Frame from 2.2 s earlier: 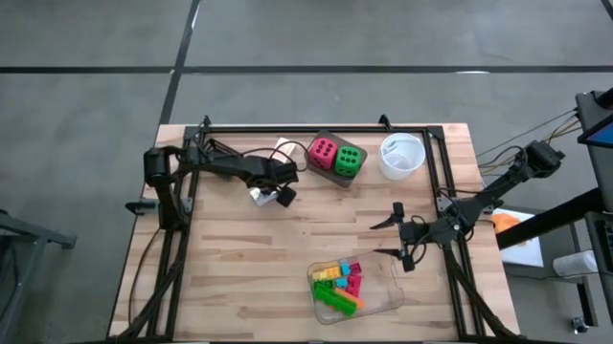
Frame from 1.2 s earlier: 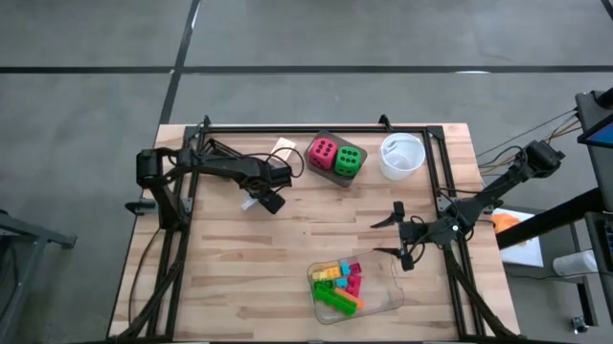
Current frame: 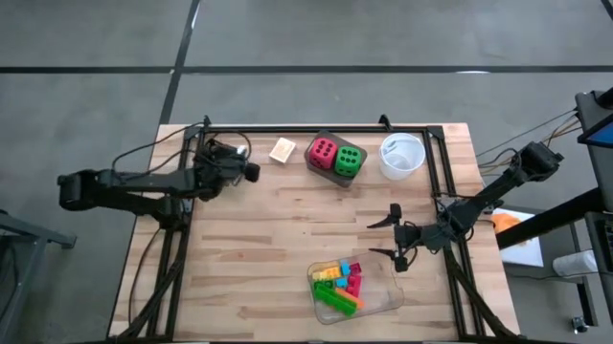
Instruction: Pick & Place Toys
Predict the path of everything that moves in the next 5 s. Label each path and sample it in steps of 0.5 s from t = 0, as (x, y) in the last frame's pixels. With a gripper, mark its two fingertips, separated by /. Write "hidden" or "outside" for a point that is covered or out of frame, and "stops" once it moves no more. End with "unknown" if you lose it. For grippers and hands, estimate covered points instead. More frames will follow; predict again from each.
blue-backed card deck: (235, 159) hidden (224, 166) stops
orange and white card deck: (283, 150) (283, 150) (283, 150) (283, 150) (283, 150) (282, 150) (278, 165) (270, 191) stops
robot's left gripper: (243, 149)/(246, 150) (224, 147)/(228, 147) (221, 147)/(236, 149) (241, 135)/(258, 140) (279, 141)/(280, 142) (284, 151)/(284, 151) (277, 172)/(277, 172) (274, 195)/(274, 195) (276, 181)/(280, 186) (273, 178)/(290, 192) (270, 181)/(286, 195)

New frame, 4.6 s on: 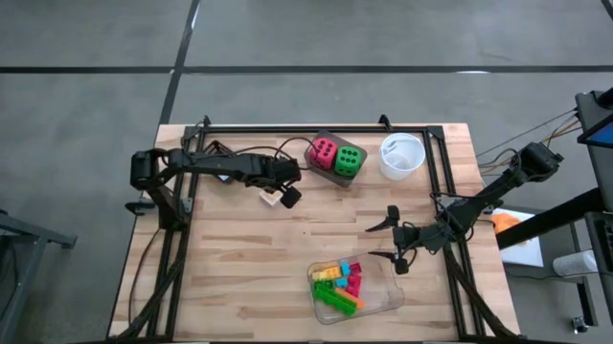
orange and white card deck: (272, 195) (271, 195) (272, 194) (272, 194) (272, 194) (274, 195) (291, 187) (290, 175) (263, 161) (240, 156) (231, 157)
robot's left gripper: (273, 179)/(289, 193) (269, 179)/(285, 193) (267, 184)/(282, 199) (268, 183)/(282, 199) (271, 187)/(281, 200) (276, 188)/(285, 201) (292, 184)/(301, 196) (292, 172)/(301, 184) (263, 156)/(277, 164) (236, 149)/(253, 153) (224, 149)/(241, 152)

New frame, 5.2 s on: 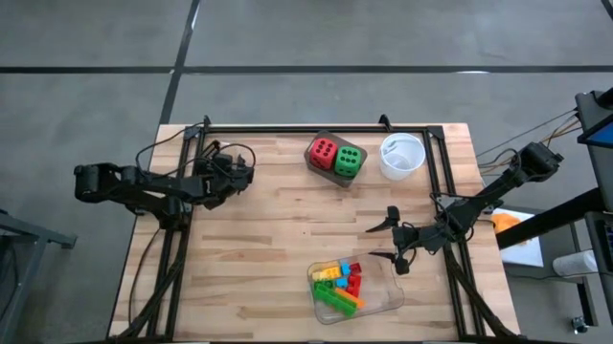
robot's left gripper: (223, 152)/(240, 155) (218, 152)/(240, 157) (245, 153)/(263, 162) (287, 186)/(293, 207) (288, 202)/(290, 224) (279, 221)/(270, 244) (253, 219)/(242, 243) (245, 211)/(237, 235) stops
robot's right gripper: (369, 252)/(367, 233) (369, 252)/(367, 233) (368, 252)/(366, 233) (372, 253)/(368, 232) (380, 237)/(378, 216) (390, 235)/(386, 214) (398, 229)/(394, 210) (396, 222)/(395, 203) (394, 213)/(397, 195) stops

